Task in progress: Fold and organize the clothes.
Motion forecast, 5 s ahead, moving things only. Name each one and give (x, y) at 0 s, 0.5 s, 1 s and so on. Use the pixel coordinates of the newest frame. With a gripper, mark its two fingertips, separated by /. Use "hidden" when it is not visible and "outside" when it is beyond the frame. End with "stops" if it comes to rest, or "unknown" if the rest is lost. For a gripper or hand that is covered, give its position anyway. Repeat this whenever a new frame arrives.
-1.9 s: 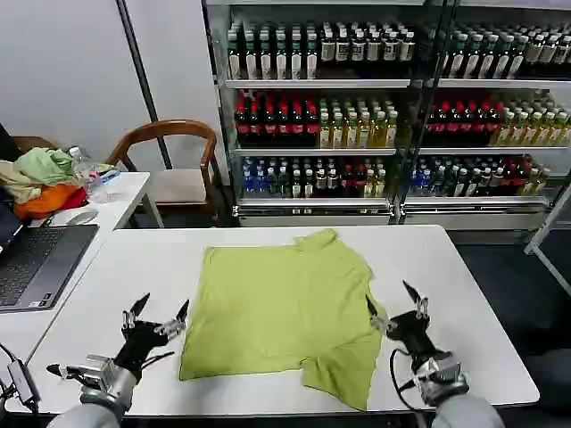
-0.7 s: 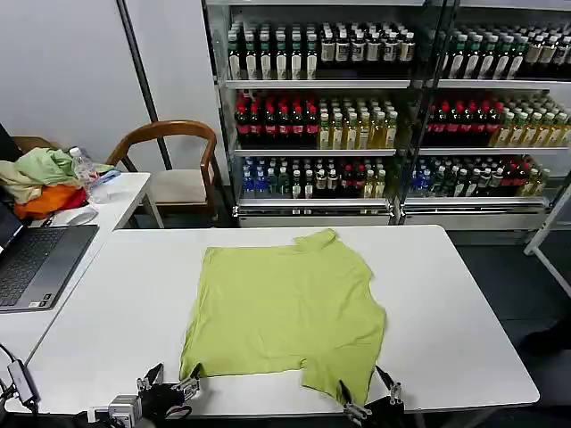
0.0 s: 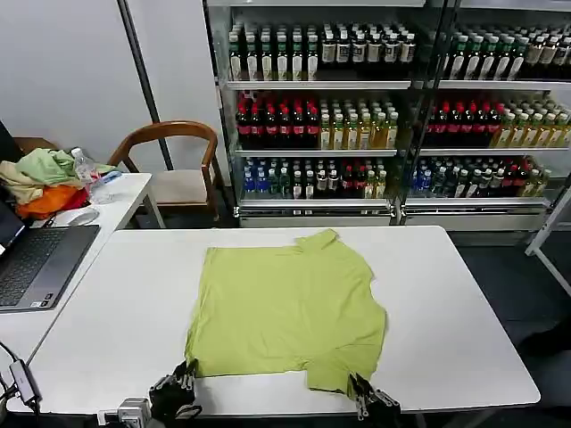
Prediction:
lime green T-shirt: (287, 312) (290, 317) (288, 332) (288, 323) (289, 309) (288, 304) stops
robot's left gripper: (193, 366)/(195, 366) (195, 371)/(197, 371) (180, 381)/(182, 381) (180, 363)/(182, 363) (192, 332)/(193, 332) (198, 315)/(199, 315) (187, 309)/(215, 311) (179, 304)/(207, 307) (182, 319)/(211, 322) (198, 326)/(200, 326) (204, 331)/(205, 331)
robot's right gripper: (356, 381)/(356, 381) (357, 389)/(357, 389) (363, 391)/(363, 391) (365, 365)/(365, 365) (359, 332)/(359, 332) (358, 316)/(358, 316) (341, 321)/(369, 312) (352, 319)/(381, 310) (355, 339)/(385, 330) (368, 342)/(368, 342) (366, 345)/(366, 345)

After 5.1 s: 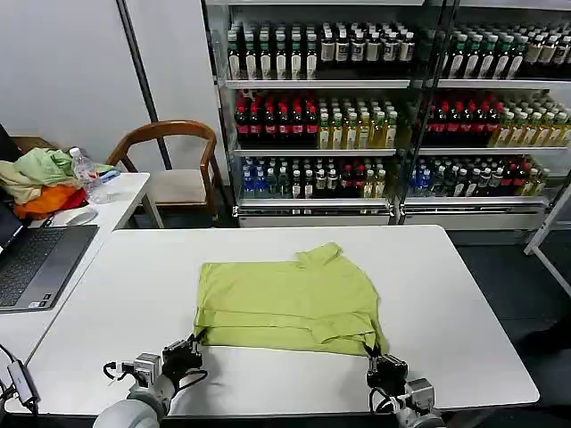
lime green T-shirt: (288, 304) (285, 321) (282, 336) stops
robot's left gripper: (203, 334)/(204, 334) (195, 351)/(196, 352) (170, 367)/(202, 374) (156, 363)/(191, 370) (153, 327)/(185, 334) (162, 299)/(191, 304) (169, 289)/(196, 293) (183, 288)/(201, 290) (196, 292)/(197, 292) stops
robot's right gripper: (367, 347)/(367, 347) (370, 366)/(370, 366) (356, 386)/(388, 374) (366, 360)/(399, 347) (358, 304)/(389, 296) (330, 267)/(357, 262) (318, 268)/(343, 264) (314, 270)/(338, 266) (324, 271)/(324, 271) (323, 272)/(323, 272) (326, 265)/(326, 265)

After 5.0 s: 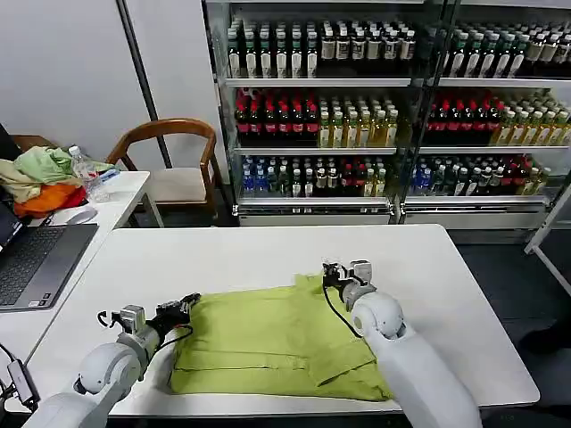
lime green T-shirt: (283, 341) (284, 344) (283, 349) (283, 353) stops
robot's left gripper: (197, 293)/(198, 293) (201, 294)/(201, 294) (202, 307)/(203, 308) (200, 318)/(201, 318) (196, 320)/(197, 320) (182, 326)/(210, 332) (177, 329)/(206, 336) (161, 332)/(193, 330) (180, 340)/(181, 339) (189, 345)/(191, 344) (189, 338)/(191, 338)
robot's right gripper: (326, 265)/(326, 265) (335, 273)/(335, 273) (338, 296)/(338, 296) (346, 308)/(346, 308) (349, 319)/(349, 319) (340, 329)/(355, 325) (346, 329)/(375, 320) (357, 327)/(388, 317) (362, 327)/(394, 317) (365, 327)/(397, 317) (366, 324)/(398, 314)

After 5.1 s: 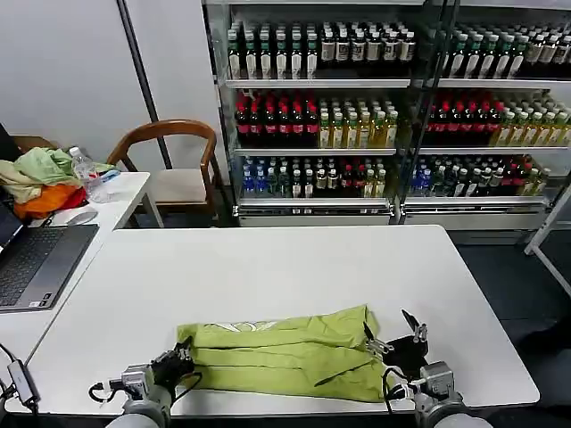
lime green T-shirt: (282, 357) (239, 352) (176, 345) (205, 346) (217, 346) (218, 347) (218, 348) (218, 348) (218, 348) (218, 348) (213, 346)
robot's left gripper: (188, 336)/(190, 336) (142, 322)/(144, 322) (75, 310)/(77, 309) (157, 302)/(158, 302) (213, 310)/(215, 310) (221, 316)/(250, 316) (227, 310)/(255, 309) (172, 310)/(202, 308) (167, 333)/(177, 332) (177, 339)/(179, 338) (179, 333)/(180, 333)
robot's right gripper: (366, 322)/(398, 312) (372, 317)/(405, 307) (378, 312)/(411, 303) (385, 315)/(419, 306) (386, 321)/(420, 312) (385, 322)/(419, 313) (384, 318)/(418, 310) (381, 317)/(415, 308) stops

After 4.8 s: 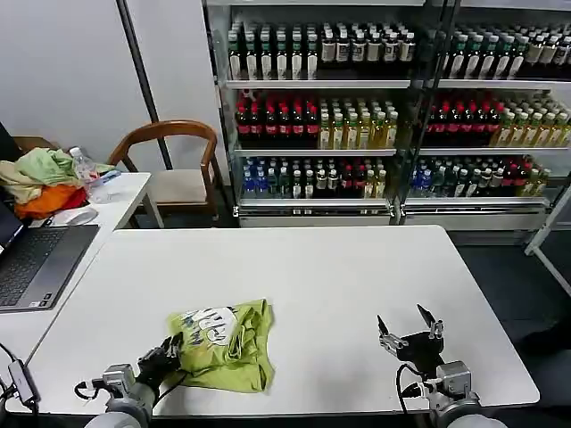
lime green T-shirt: (218, 348) (206, 342) (132, 337) (134, 333) (164, 328) (214, 321) (261, 325) (262, 325) (262, 325) (268, 321) (279, 315)
robot's left gripper: (179, 336)/(180, 336) (168, 316)/(169, 316) (94, 304)/(95, 304) (86, 287)/(88, 286) (214, 312)/(216, 312) (257, 291)/(258, 291) (258, 281)/(285, 273) (213, 272)/(242, 268) (167, 283)/(200, 279) (156, 292)/(189, 288) (152, 298)/(186, 294)
robot's right gripper: (380, 317)/(414, 308) (381, 314)/(414, 305) (375, 311)/(408, 302) (381, 313)/(415, 304) (388, 312)/(422, 303) (394, 309)/(429, 300) (389, 307)/(423, 298) (355, 304)/(385, 296) (304, 301)/(331, 294) (309, 294)/(309, 294) (312, 289)/(312, 289)

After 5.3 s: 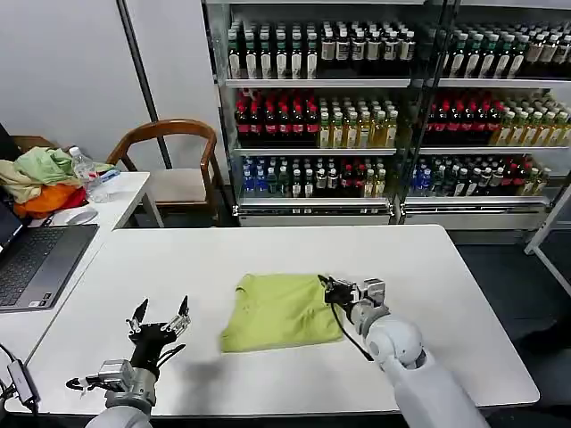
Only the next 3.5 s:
lime green T-shirt: (285, 312) (293, 307) (298, 303) stops
robot's left gripper: (151, 298)/(185, 295) (148, 298)/(182, 295) (144, 299)/(178, 295) (144, 300)/(178, 297) (145, 300)/(179, 296) (149, 282)/(183, 283) (164, 265)/(198, 271) (165, 262)/(199, 269)
robot's right gripper: (319, 279)/(319, 279) (329, 274)/(329, 274) (326, 278)/(351, 274) (334, 275)/(358, 273) (343, 262)/(369, 259) (372, 251)/(400, 245) (391, 257)/(421, 250) (392, 260)/(422, 252)

